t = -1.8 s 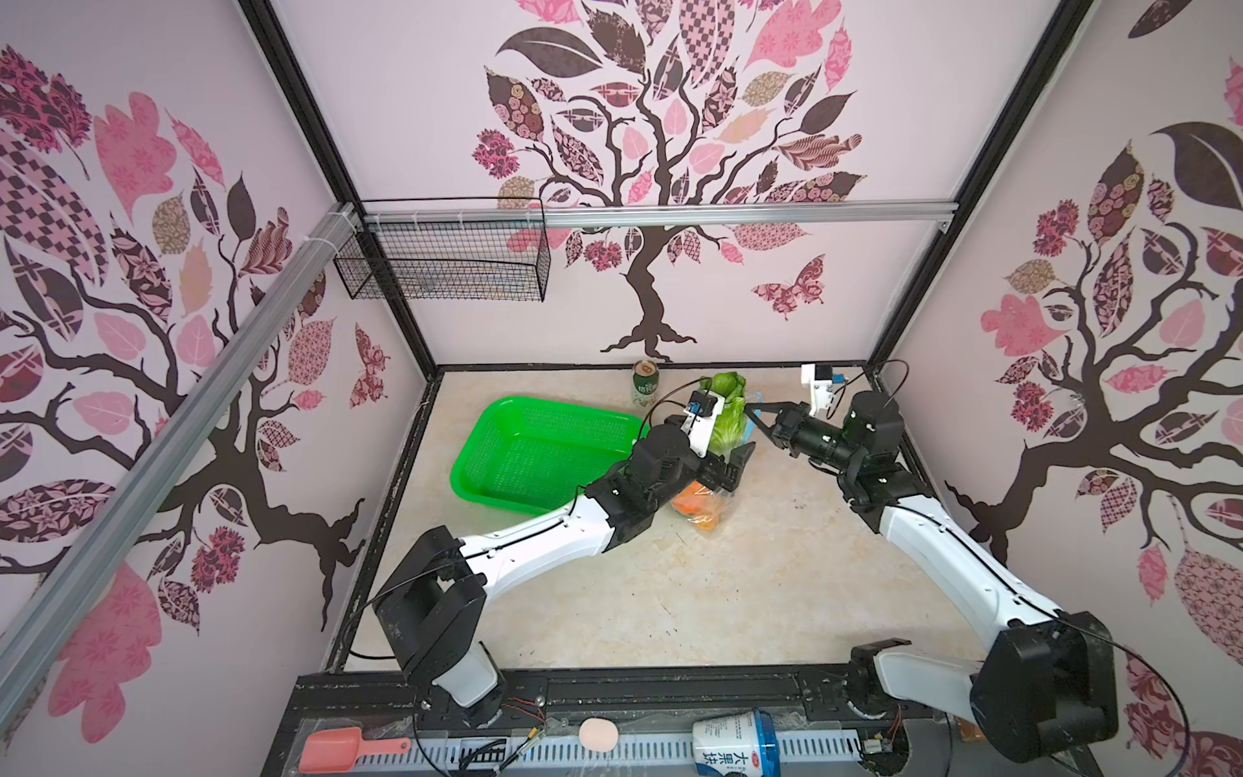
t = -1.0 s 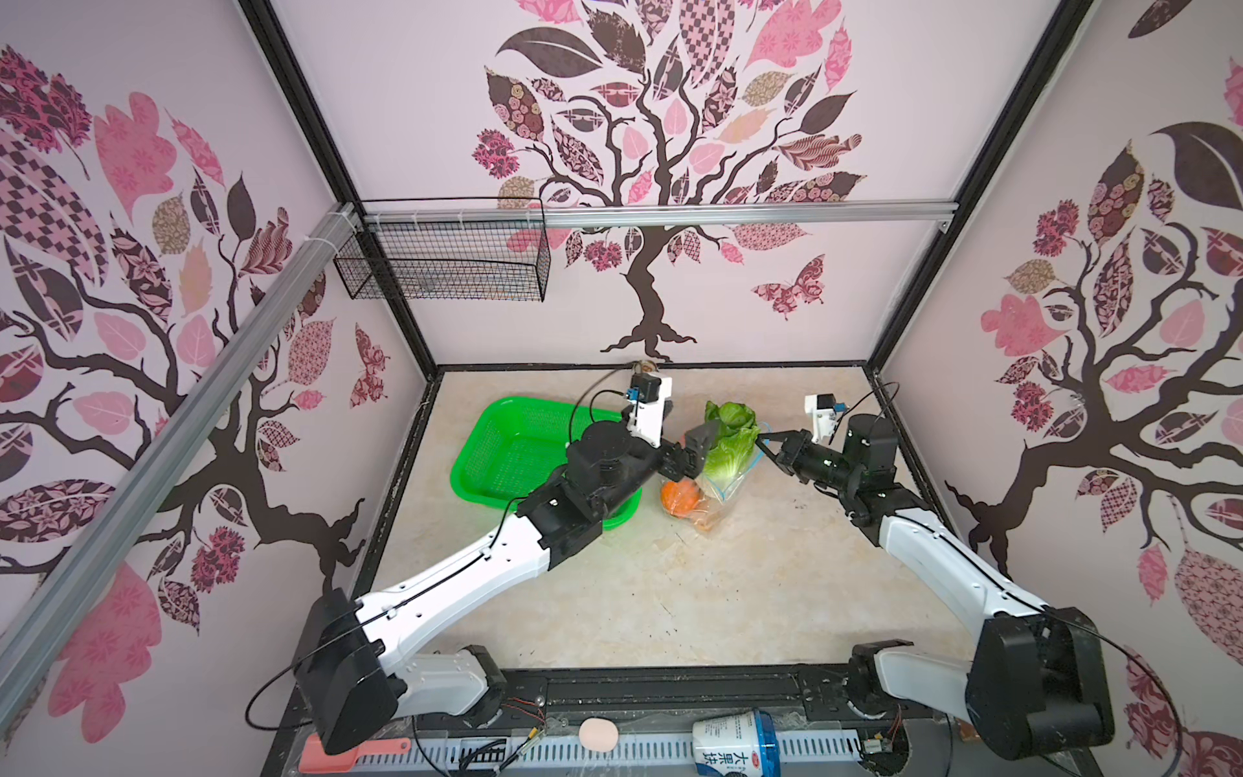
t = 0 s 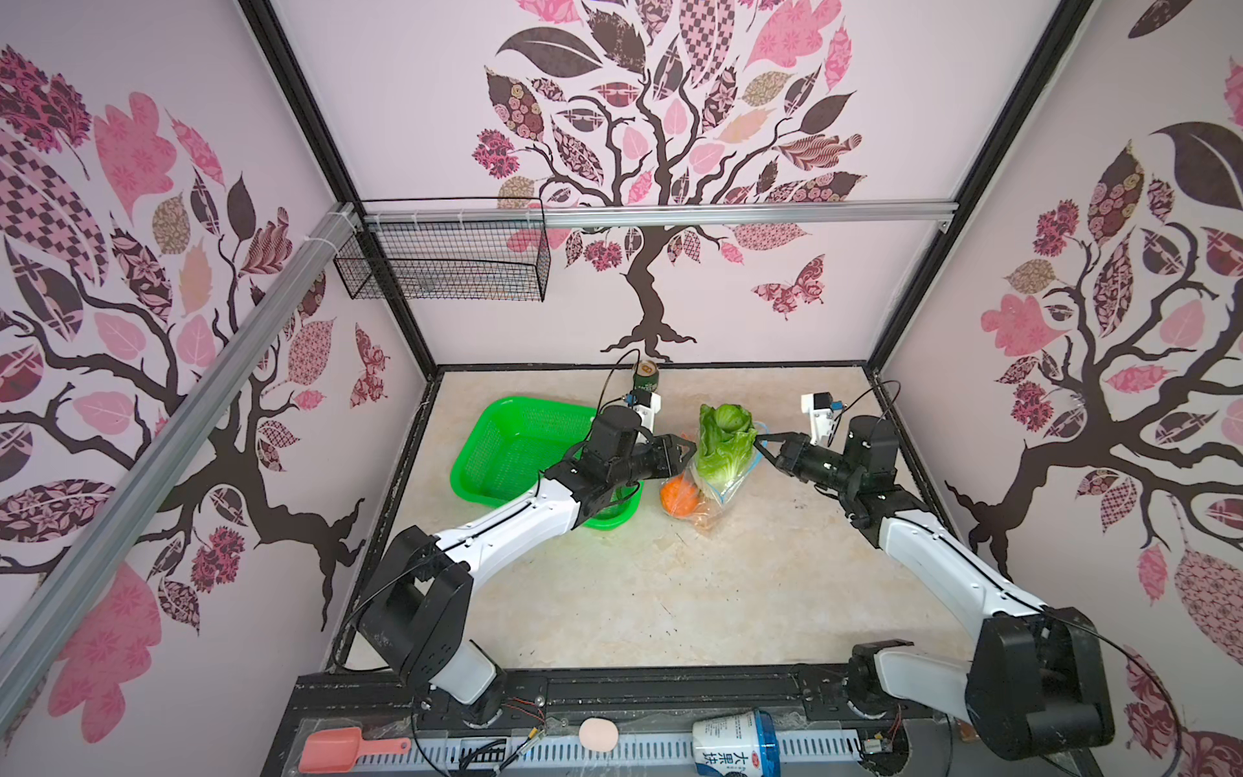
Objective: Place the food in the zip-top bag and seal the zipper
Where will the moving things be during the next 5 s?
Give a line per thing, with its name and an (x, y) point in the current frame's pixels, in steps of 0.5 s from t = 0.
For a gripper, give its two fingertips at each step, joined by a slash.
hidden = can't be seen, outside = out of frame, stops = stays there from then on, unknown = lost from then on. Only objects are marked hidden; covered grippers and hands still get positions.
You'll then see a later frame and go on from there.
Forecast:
green plastic basket: (548, 458) (548, 458) (548, 458) (548, 458) (548, 458) (548, 458) (548, 458) (548, 458) (549, 460) (551, 462) (573, 474)
clear zip-top bag with blue zipper: (711, 486) (712, 485) (713, 484) (720, 477) (726, 467) (738, 438) (774, 448) (759, 478) stops
green and white cabbage: (723, 449) (723, 450) (724, 451) (729, 430) (731, 433) (731, 441) (769, 454) (743, 482) stops
round orange fruit: (680, 495) (681, 495) (682, 495) (707, 494) (725, 497) (743, 483) (801, 492) (786, 514) stops
yellow-brown potato: (705, 521) (706, 520) (707, 519) (701, 520) (705, 521) (722, 505) (788, 513) (778, 537) stops
robot's left gripper: (682, 450)/(696, 449) (690, 454)/(700, 453) (703, 451)/(704, 451) (700, 411)/(701, 412) (703, 433)/(705, 433) (700, 407)/(701, 407) (725, 429)/(726, 430) (661, 445)/(703, 452) (586, 447)/(624, 472) (580, 474)/(608, 506) (622, 491)/(645, 526)
robot's right gripper: (754, 438)/(754, 438) (754, 438)/(754, 438) (755, 438)/(755, 438) (766, 412)/(766, 412) (766, 416)/(766, 416) (778, 389)/(778, 389) (792, 395)/(792, 395) (775, 429)/(776, 429) stops

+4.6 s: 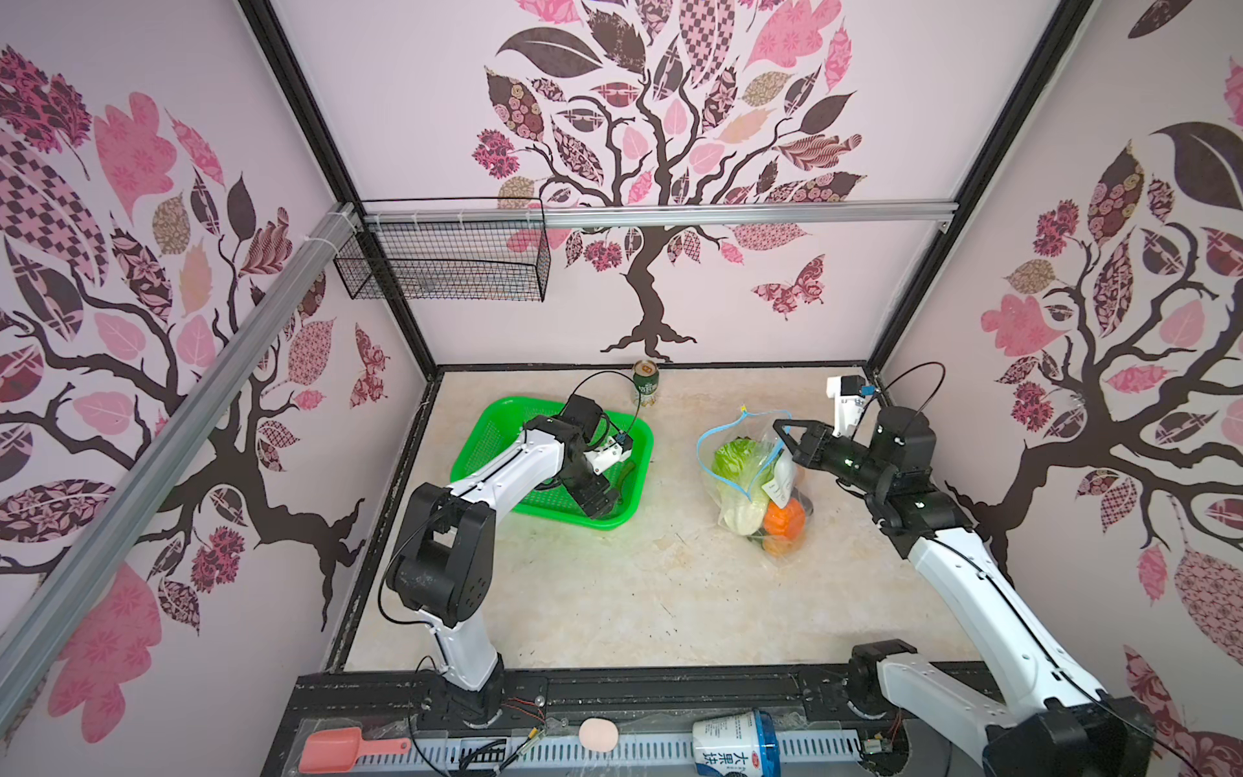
green plastic basket: (552, 462) (577, 476) (610, 484) stops
slim green pepper: (620, 493) (647, 505) (682, 509) (676, 505) (676, 503) (674, 500) (660, 490) (637, 460) (639, 430) (715, 434) (733, 462)
robot's left gripper: (581, 477)/(608, 510) (626, 491)/(650, 525) (666, 491)/(691, 526) (636, 500)/(662, 535) (643, 484)/(678, 505) (651, 481)/(686, 495) (654, 485)/(663, 489) (637, 455)/(641, 456) (637, 427)/(642, 428) (726, 432)/(730, 434) (728, 447)/(745, 456)

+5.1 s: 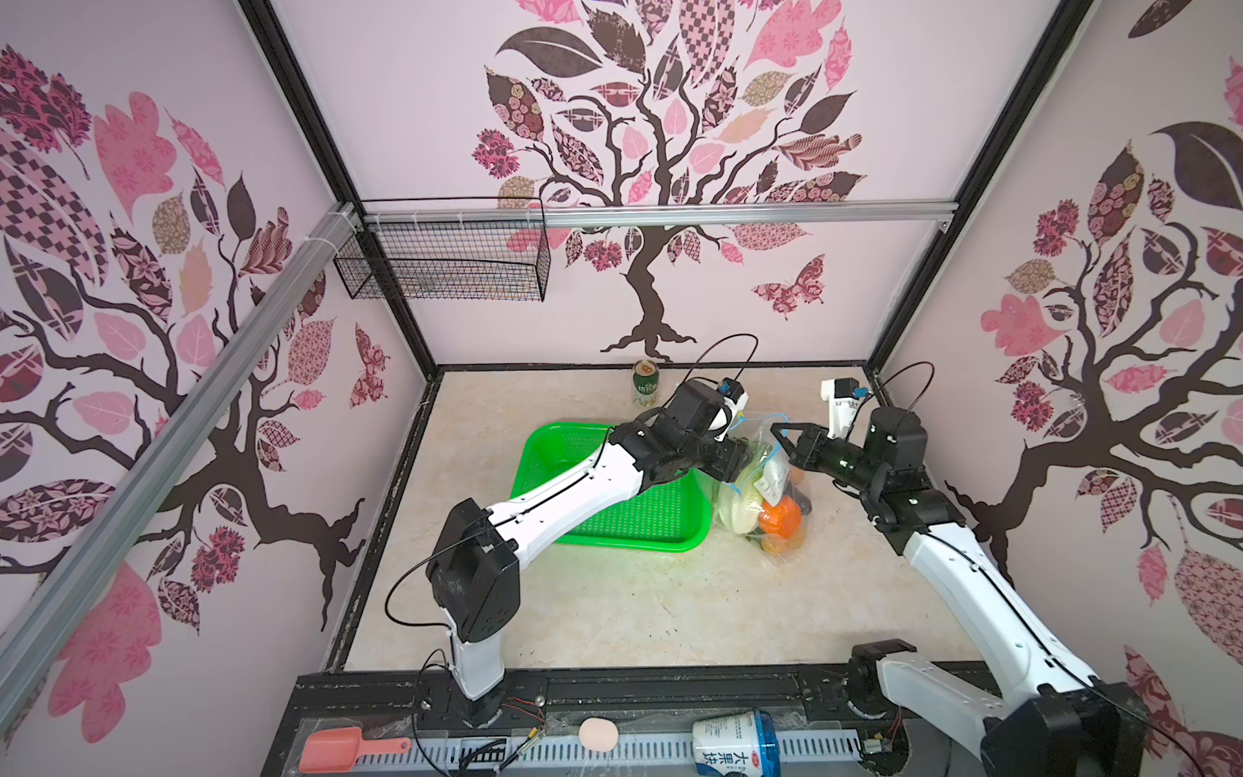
green plastic basket: (614, 486) (614, 486) (613, 486) (610, 486) (552, 484) (540, 486) stops
clear zip-top bag with blue zipper: (754, 484) (752, 482) (752, 482) (752, 482) (748, 482) (717, 481) (703, 480) (705, 480) (715, 482) (699, 515) (701, 517)
green and white cabbage: (738, 484) (738, 484) (738, 484) (738, 484) (738, 486) (707, 489) (694, 488) (695, 488) (713, 495) (695, 524) (697, 526)
slim green pepper: (734, 468) (726, 478) (726, 478) (726, 478) (723, 494) (703, 517) hidden hidden hidden hidden hidden
round orange fruit: (779, 517) (779, 517) (779, 517) (779, 517) (779, 517) (747, 517) (726, 516) (726, 515) (744, 521) (715, 561) (717, 561)
purple onion: (798, 505) (798, 505) (798, 505) (798, 505) (798, 505) hidden hidden hidden hidden (647, 546) (649, 548)
yellow-brown potato: (773, 538) (773, 538) (773, 538) (773, 538) (773, 540) (741, 540) (721, 538) (721, 538) (738, 542) (689, 594) (689, 596)
robot's left gripper: (722, 443)/(751, 458) (615, 391)/(666, 397) (553, 446)/(597, 433) (531, 471)/(573, 453) (463, 482)/(503, 452) (502, 452)/(541, 430) (614, 424)/(637, 422) (673, 464)/(676, 465) (701, 466)/(703, 466) (704, 455)/(706, 455) (711, 461)/(712, 461)
robot's right gripper: (773, 427)/(773, 427) (773, 427)/(773, 427) (773, 427)/(773, 427) (769, 424)/(769, 425) (755, 424)/(755, 424) (730, 421)/(730, 421) (729, 429)/(729, 429) (735, 433)/(735, 433) (711, 420)/(727, 413) (713, 395)/(738, 381) (698, 427)/(719, 423)

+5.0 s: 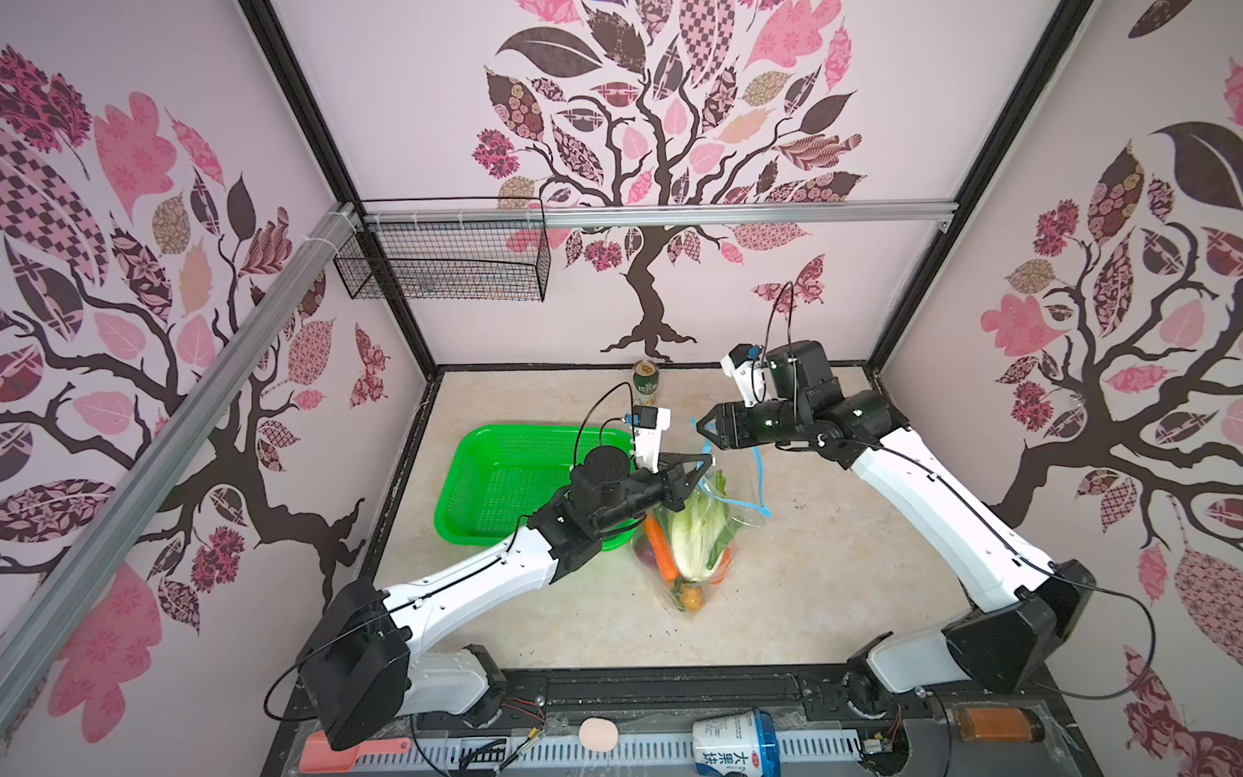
clear zip-top bag with blue zipper: (701, 517) (707, 518) (709, 520) (709, 517) (709, 517) (709, 517) (708, 515) (707, 512) (715, 487) (701, 448) (697, 455)
green and white cabbage: (697, 526) (702, 525) (702, 523) (699, 526) (699, 526) (697, 526) (696, 526) (694, 526) (698, 502) (701, 455) (699, 460)
orange carrot: (662, 550) (664, 550) (664, 548) (662, 550) (662, 550) (662, 550) (661, 550) (659, 550) (668, 525) (691, 490) (687, 490)
purple onion: (649, 548) (651, 549) (650, 549) (649, 551) (649, 552) (649, 552) (649, 550) (649, 549) (657, 525) (676, 493) (674, 493)
yellow-brown potato: (689, 596) (691, 595) (692, 593) (693, 596) (693, 596) (693, 596) (694, 594) (695, 592) (696, 553) (660, 475) (658, 472)
robot's left gripper: (711, 461)/(712, 462) (718, 474)/(719, 474) (662, 440)/(694, 448) (647, 418)/(662, 425) (671, 438)/(678, 446) (684, 431)/(686, 435) (685, 436)/(687, 439) (686, 434)/(687, 435) (694, 399)/(695, 400) (691, 419)/(691, 420) (686, 429)/(687, 431)
robot's right gripper: (698, 427)/(719, 423) (700, 438)/(701, 438) (699, 441)/(699, 441) (699, 433)/(699, 433) (697, 432)/(697, 432) (696, 435)/(696, 435) (696, 435)/(696, 435) (697, 434)/(697, 434) (701, 414)/(718, 406) (704, 419)/(730, 393) (695, 434)/(706, 407)

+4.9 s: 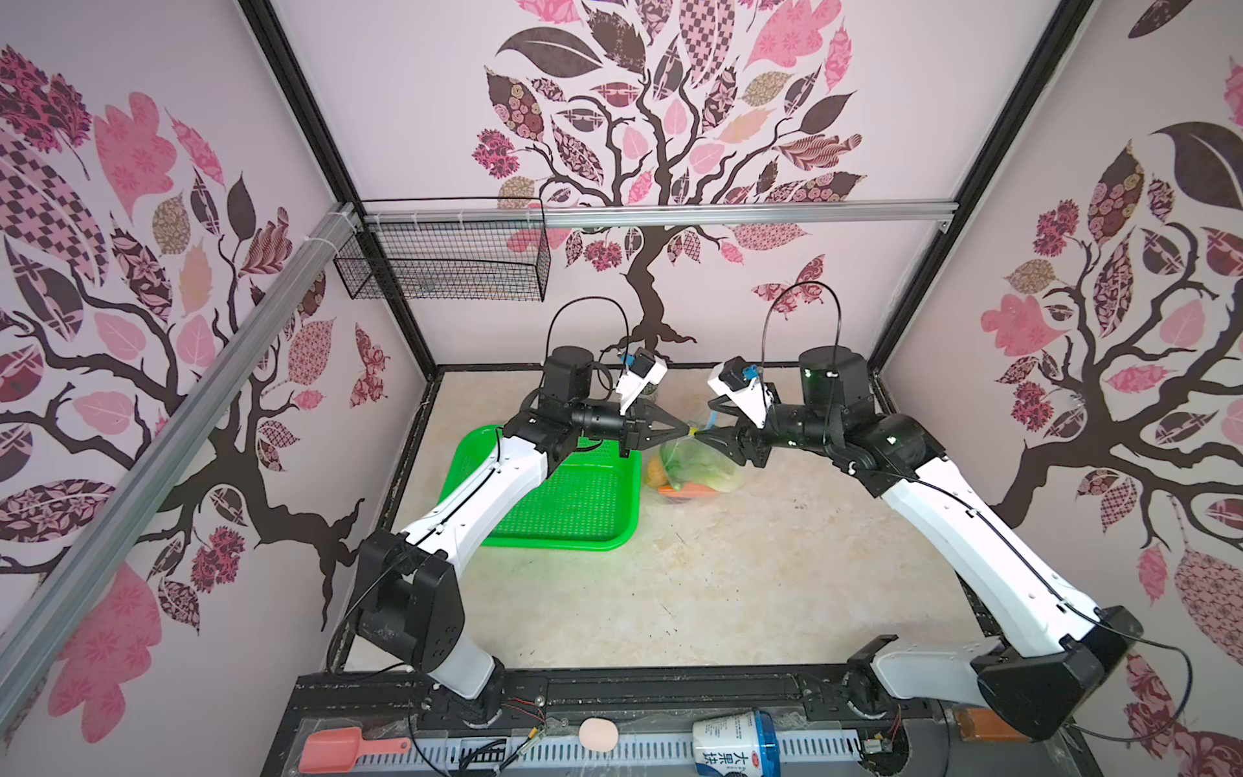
green and white cabbage: (699, 460) (699, 460) (699, 460) (699, 460) (699, 460) (684, 476) (680, 478) (680, 475) (678, 470) stops
orange carrot: (688, 490) (686, 490) (686, 490) (686, 490) (679, 486) (661, 503) (657, 506) (658, 505) (658, 501) stops
yellow-brown potato: (658, 472) (658, 472) (658, 472) (658, 472) (655, 467) (687, 522) (697, 536) (699, 535) (701, 528) (709, 521) (711, 521)
robot's left gripper: (687, 429)/(687, 430) (686, 429)/(686, 430) (686, 427)/(686, 429) (685, 425)/(685, 425) (676, 407)/(677, 408) (645, 369)/(646, 370) (639, 371)/(640, 371) (638, 371)/(640, 372) (635, 370)/(636, 370) (646, 371)/(647, 372) (648, 371)/(649, 371)
robot's right gripper: (696, 435)/(708, 406) (686, 441)/(692, 422) (684, 438)/(688, 425) (687, 432)/(688, 428) (696, 423)/(698, 419) (717, 427)/(719, 424) (737, 447)/(740, 444) (751, 456)/(754, 454) (745, 459)/(766, 442) (713, 431)/(752, 398) (711, 411)/(711, 411)

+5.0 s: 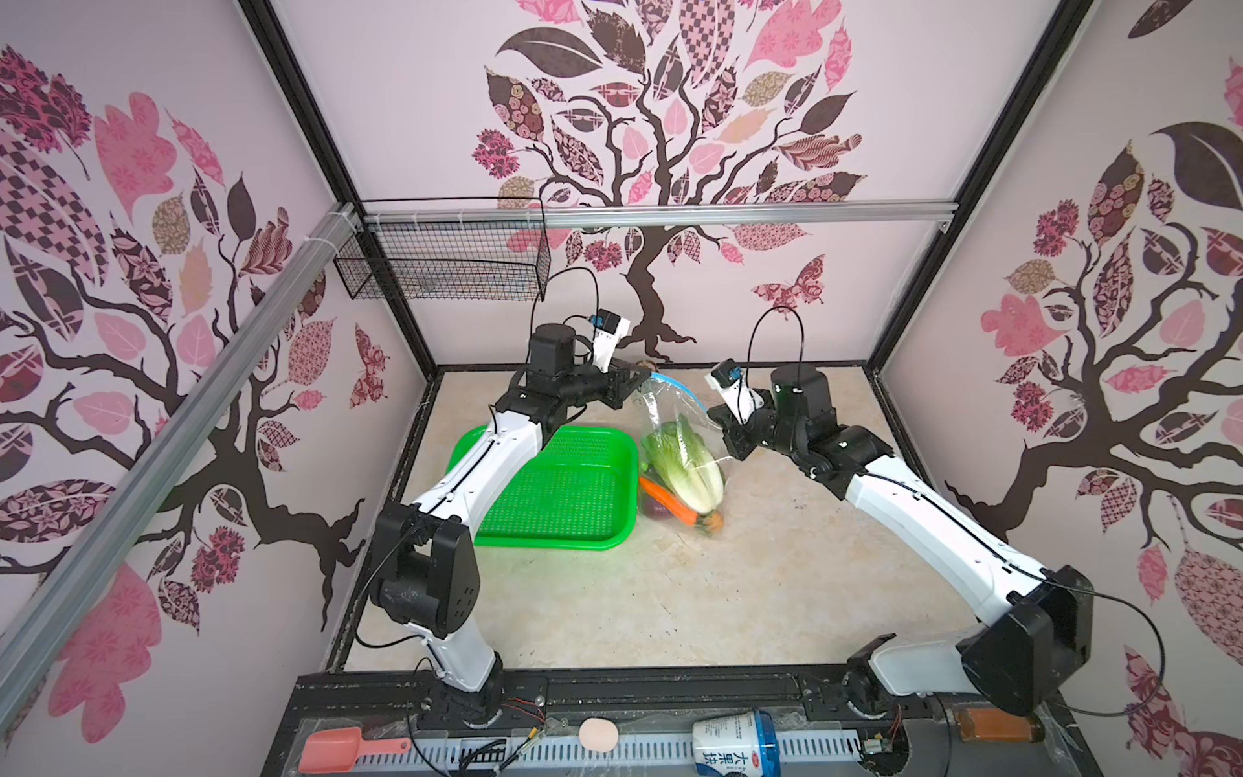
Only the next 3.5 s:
clear zip-top bag with blue zipper: (688, 458) (696, 456) (719, 456) (732, 460) stops
green and white cabbage: (686, 464) (702, 455) (726, 447) (740, 453) stops
orange carrot: (668, 499) (677, 488) (689, 468) stops
purple onion: (656, 503) (662, 492) (670, 474) stops
yellow-brown potato: (711, 521) (708, 516) (693, 505) stops
robot's left gripper: (648, 371)/(649, 371) (623, 359)/(656, 366) (556, 411)/(598, 407) (508, 441)/(557, 431) (457, 457)/(501, 438) (476, 465)/(521, 460) (482, 462)/(527, 460) (486, 465)/(531, 463)
robot's right gripper: (711, 411)/(711, 411) (729, 420)/(729, 420) (766, 425)/(766, 425) (786, 425)/(808, 428) (788, 444)/(830, 450) (786, 442)/(830, 443) (784, 462)/(828, 462) (791, 463)/(837, 464)

